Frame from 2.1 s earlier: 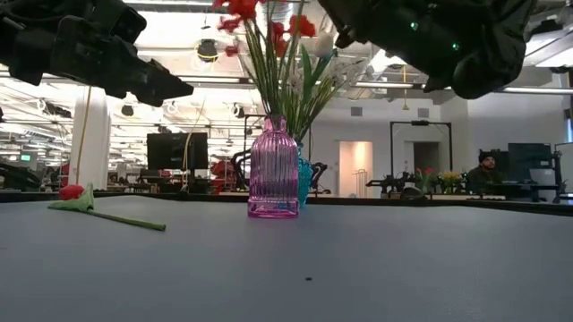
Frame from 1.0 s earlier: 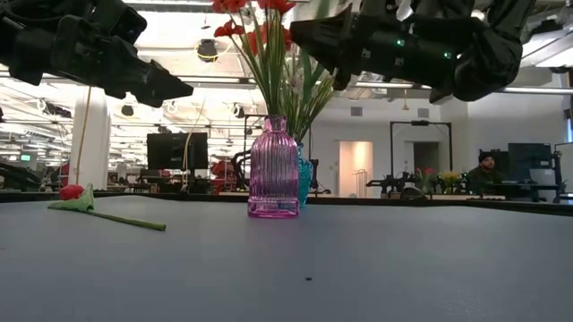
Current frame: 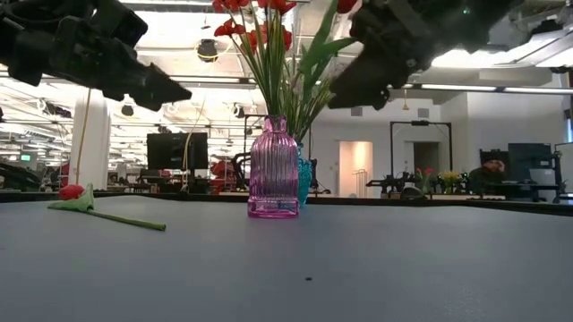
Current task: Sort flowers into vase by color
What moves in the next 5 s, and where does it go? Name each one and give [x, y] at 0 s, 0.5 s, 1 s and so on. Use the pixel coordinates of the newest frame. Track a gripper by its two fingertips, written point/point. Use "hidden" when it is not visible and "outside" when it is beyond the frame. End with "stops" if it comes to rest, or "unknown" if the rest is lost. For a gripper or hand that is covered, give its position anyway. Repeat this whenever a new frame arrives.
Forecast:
red flower bunch with grassy leaves: hidden hidden hidden hidden hidden hidden hidden [73, 96] [87, 99] [84, 106] [91, 133]
robot's left gripper: [189, 94]/[178, 88] [135, 143]/[109, 137] [113, 114]/[80, 103] [58, 141]/outside outside outside outside [141, 80]/[140, 79] [180, 91]/[180, 90] [177, 98]/[177, 97] [176, 100]/[176, 98]
robot's right gripper: [329, 88]/[328, 105] [378, 112]/[370, 130] [389, 106]/[377, 126] [397, 103]/[382, 122] [398, 101]/[383, 121] [415, 89]/[392, 112] [407, 84]/[386, 107] [411, 74]/[378, 69] [320, 68]/[308, 43] [258, 106]/[251, 78] [259, 105]/[257, 99]

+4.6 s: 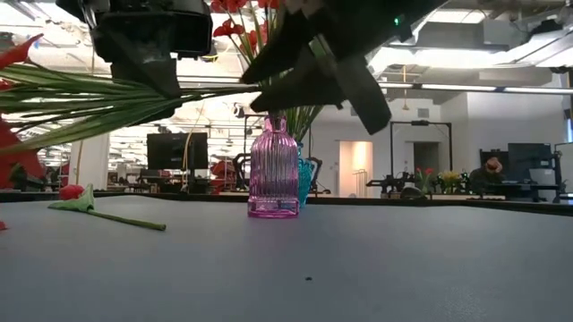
red tulip with broad green leaves: [312, 64] [312, 64] [312, 64] [312, 64] [312, 64] [310, 69] [309, 71] [308, 74] stops
red flower bunch with grassy leaves: [82, 107] [93, 140] [103, 173] [116, 54] hidden hidden hidden hidden [227, 7] [228, 12] [222, 15]
robot's left gripper: [175, 100]/[175, 99] [176, 101]/[176, 97] [165, 91]/[151, 62] [170, 11]/outside outside outside outside outside outside outside outside
robot's right gripper: [257, 109]/[250, 83] [260, 104]/[259, 102] [298, 144]/[297, 142] [335, 109]/[333, 108] outside outside outside [229, 3]/[228, 6] [227, 22]/[227, 24] [227, 26]/[227, 29] [228, 18]/[230, 35]

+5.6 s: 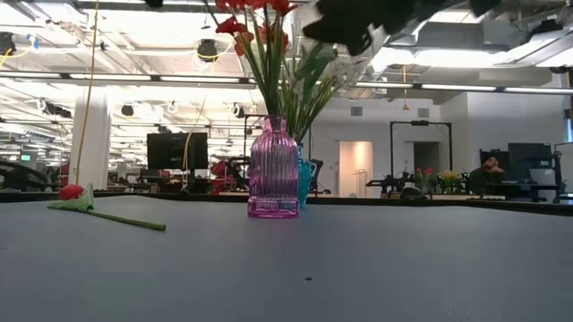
red flower bunch with grassy leaves: [215, 18] [267, 22] [275, 22] [304, 22] [311, 25] [304, 28] [301, 32] [313, 36] [307, 36] [314, 39] [320, 42]
robot's left gripper: outside outside outside outside outside outside outside outside [216, 21]/[211, 13] stops
robot's right gripper: [315, 14]/[304, 38] outside outside outside outside outside outside outside [303, 30]/[303, 31] [292, 56]/[292, 57] [288, 71]/[289, 74]

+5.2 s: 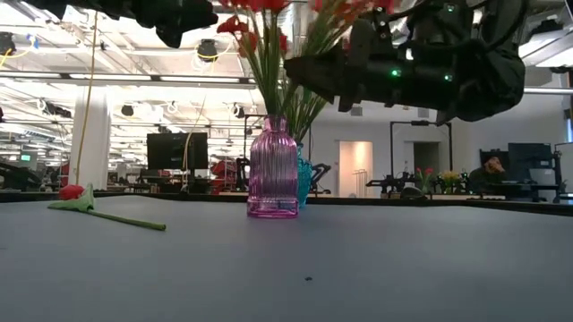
red flower bunch with grassy leaves: [322, 43] [301, 56] [303, 64] stops
red tulip with long stem: [97, 207] [97, 207] [97, 207] [95, 207] [93, 207] [90, 207] [102, 165] [141, 132] [161, 119] [169, 112] [176, 106]
robot's left gripper: [217, 19]/[213, 11] [217, 20]/[212, 11] [205, 46]/[199, 37] [140, 150]/[122, 145] [114, 217]/[93, 217] [86, 226]/[85, 226] [124, 142]/[124, 142] [162, 118]/[162, 118] [175, 109]/[175, 109] [181, 110]/[181, 110] [174, 119]/[174, 119]
robot's right gripper: [286, 66]/[288, 74] [272, 89]/[277, 99] [311, 76]/[310, 87] [359, 72]/[348, 88] [365, 74]/[353, 90] [361, 65]/[351, 83] [314, 86]/[300, 98] [312, 96]/[297, 103] [254, 73]/[246, 72] [260, 106]/[256, 105] [283, 136]/[285, 159]

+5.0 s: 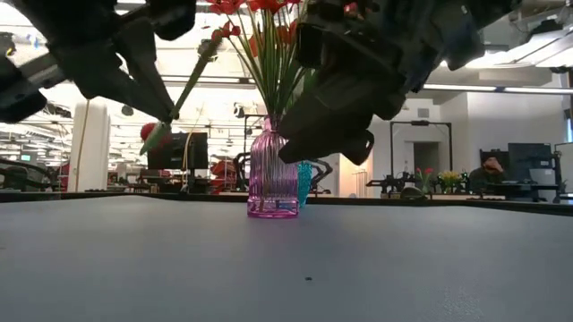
red flower bunch with grassy leaves: [304, 68] [304, 68] [304, 68] [304, 68] [301, 68] [295, 67] [290, 66] [283, 66] [276, 66] stops
red tulip with long stem: [176, 106] [205, 111] [227, 106] [227, 99] [229, 83] [237, 59] [243, 42] [238, 51] [233, 61] stops
robot's left gripper: [174, 119]/[174, 119] [216, 121]/[216, 121] [226, 108]/[226, 108] [230, 100]/[230, 100] [232, 92]/[226, 103] outside/[176, 9] [145, 17]/[127, 4] [178, 20]/[165, 7] [215, 40]/[207, 29] [230, 31]/[222, 16] [237, 41]/[233, 33]
robot's right gripper: [283, 136]/[285, 159] [237, 92]/[249, 122] [241, 102]/[253, 128] [246, 111]/[254, 129] [252, 122]/[252, 123] [281, 113]/[281, 113] [263, 94]/[264, 95] [230, 68]/[230, 68] stops

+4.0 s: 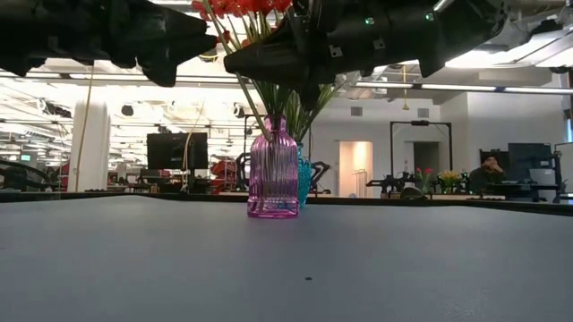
red flower bunch with grassy leaves: [276, 66] [276, 66] [276, 66] [283, 67] [292, 69] stops
red tulip with long stem: [233, 61] [234, 62] [234, 62] [219, 59] [199, 54] [224, 49] [231, 54] [239, 58] [246, 63] [245, 65] [244, 68]
robot's left gripper: [215, 40]/[207, 29] [230, 31]/[222, 16] [237, 41]/[233, 33] [228, 34]/[228, 34] [200, 32]/[200, 32] [223, 30]/[223, 30] [238, 30]/[238, 30] [242, 33]/[242, 33] [245, 38]/[245, 38] stops
robot's right gripper: [230, 65]/[230, 66] [230, 67]/[230, 67] [230, 67]/[230, 68] [236, 52]/[240, 65] [330, 24]/[314, 59] [366, 37]/[351, 62] [365, 62]/[354, 77] [368, 69]/[357, 82] [364, 69]/[353, 82] [358, 65]/[349, 78] [354, 63]/[345, 76]

